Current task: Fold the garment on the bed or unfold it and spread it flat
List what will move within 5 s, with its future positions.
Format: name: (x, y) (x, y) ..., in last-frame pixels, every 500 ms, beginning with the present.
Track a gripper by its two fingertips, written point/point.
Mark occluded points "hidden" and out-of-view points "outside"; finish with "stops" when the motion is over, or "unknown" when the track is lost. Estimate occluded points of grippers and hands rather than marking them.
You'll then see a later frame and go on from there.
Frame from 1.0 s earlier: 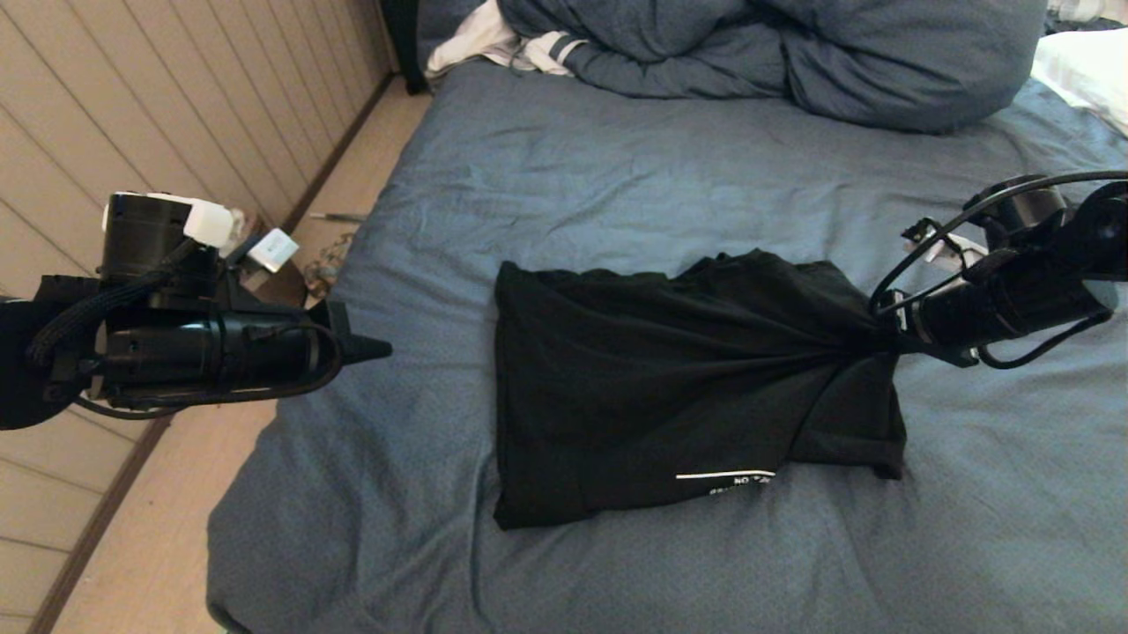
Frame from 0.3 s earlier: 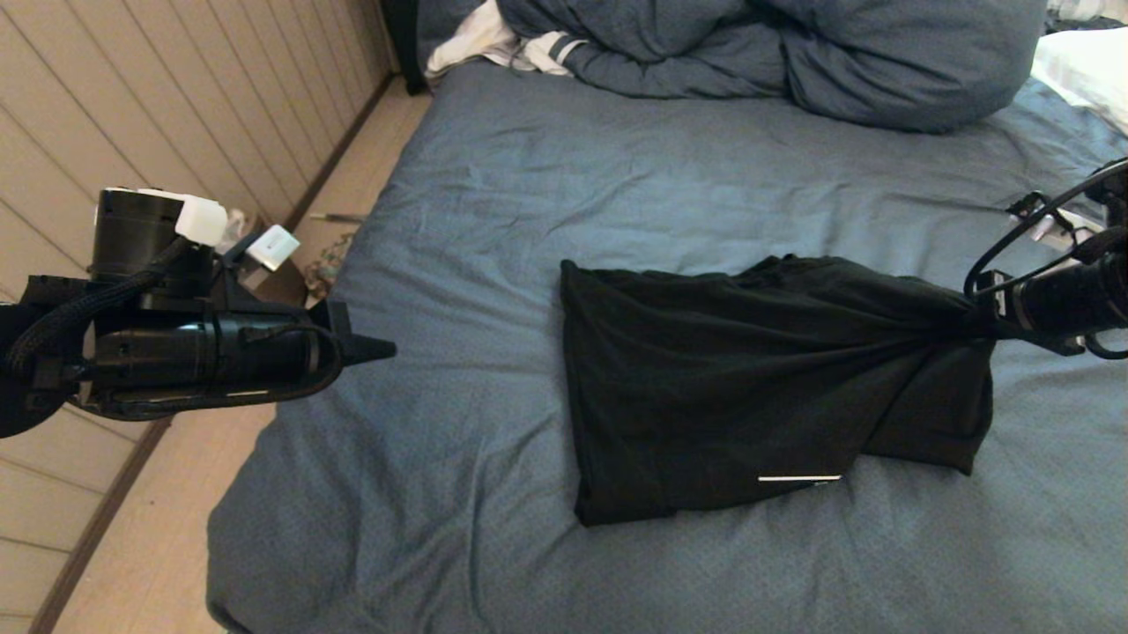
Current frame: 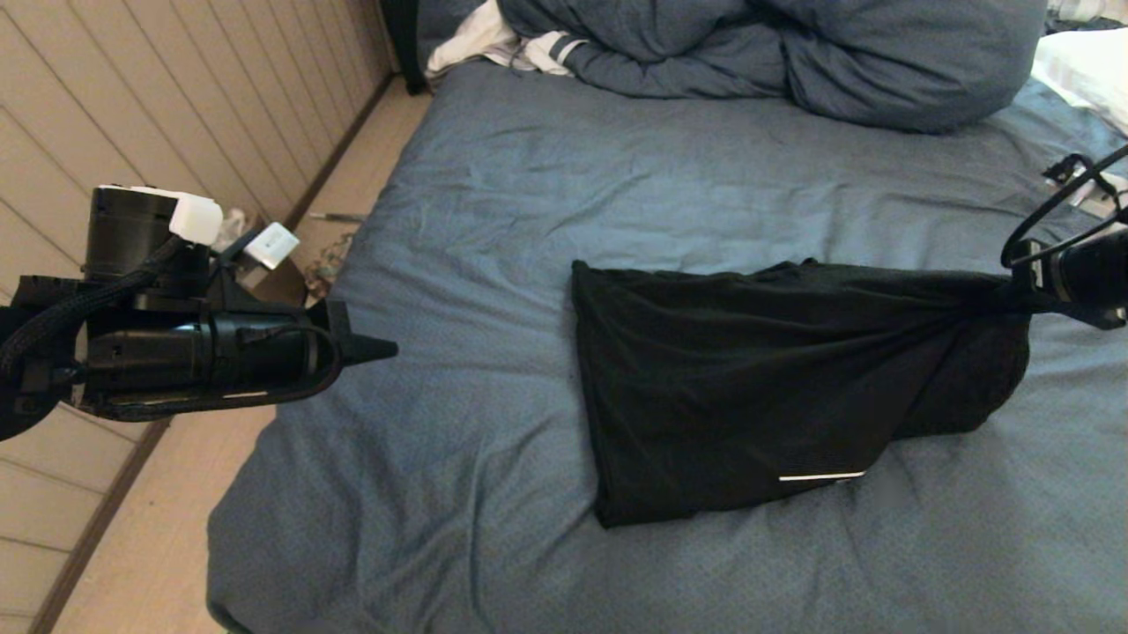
black T-shirt with moon print: (779, 382) (751, 382) (700, 396) (689, 397) stops
robot's left gripper: (394, 352)/(395, 351) (418, 378)/(419, 377) (433, 393)/(434, 393) (439, 402)/(440, 402) (445, 408)/(446, 408) (445, 408)/(446, 408) (448, 411)/(449, 411) stops
robot's right gripper: (965, 309)/(969, 311) (865, 283)/(868, 283) (687, 325)/(691, 325) (613, 370)/(617, 368) (594, 373)/(636, 355) (657, 287)/(704, 278) (795, 316)/(797, 316) (752, 337)/(754, 337) (671, 373)/(673, 373) (616, 463)/(618, 461) (634, 460)/(636, 458)

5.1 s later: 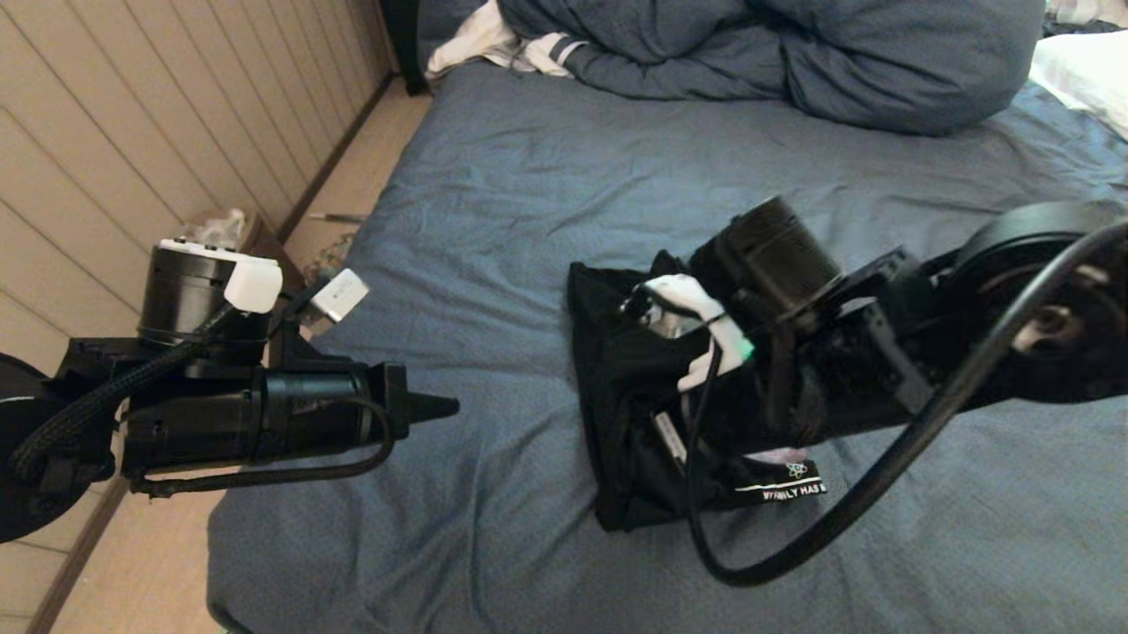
robot's left gripper: (457, 408)/(458, 408) (457, 408)/(458, 408) (457, 409)/(459, 409) (458, 408)/(459, 408) (459, 407)/(460, 406) (461, 414)/(462, 413) (456, 402)/(457, 402) (293, 330)/(294, 330) outside outside outside
robot's right gripper: (644, 439)/(647, 437) (742, 375)/(744, 374) (722, 366)/(725, 366) (673, 337)/(675, 337) (614, 295)/(616, 295) (573, 284)/(575, 284) (601, 236)/(604, 236) (788, 216)/(791, 216) outside outside outside

